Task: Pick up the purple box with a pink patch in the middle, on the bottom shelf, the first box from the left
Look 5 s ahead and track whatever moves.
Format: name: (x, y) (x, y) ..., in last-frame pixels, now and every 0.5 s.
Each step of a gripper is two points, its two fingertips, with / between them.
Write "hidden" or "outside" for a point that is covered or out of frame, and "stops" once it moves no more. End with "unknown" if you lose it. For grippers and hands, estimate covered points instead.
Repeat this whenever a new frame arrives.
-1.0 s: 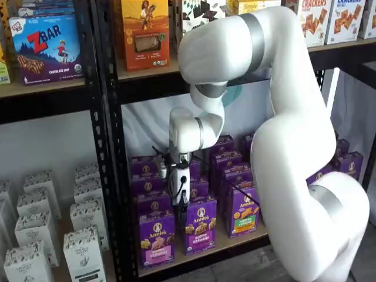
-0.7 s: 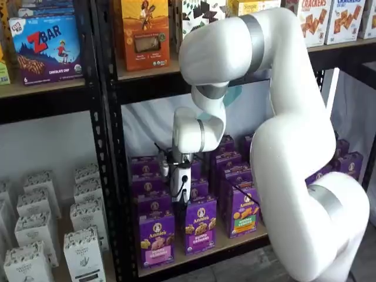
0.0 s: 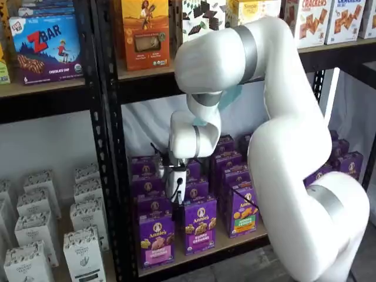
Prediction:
robot gripper: (178, 223)/(173, 211) (173, 223)/(169, 211) (169, 227)/(164, 214) (168, 232)/(164, 219) (168, 235)/(164, 222) (168, 235)/(165, 223) (168, 235)/(165, 225) (167, 234)/(165, 227) (167, 233)/(165, 227) (167, 232)/(165, 226) (170, 233)/(168, 227)

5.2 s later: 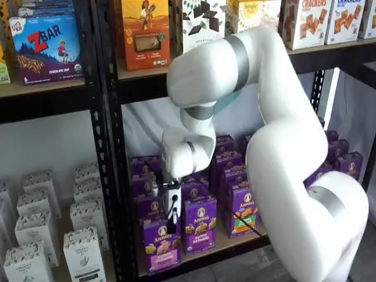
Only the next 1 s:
purple box with pink patch: (162, 246) (172, 250) (175, 252)
robot gripper: (172, 233)/(170, 227) (182, 236)/(180, 230) (184, 236)/(183, 230)

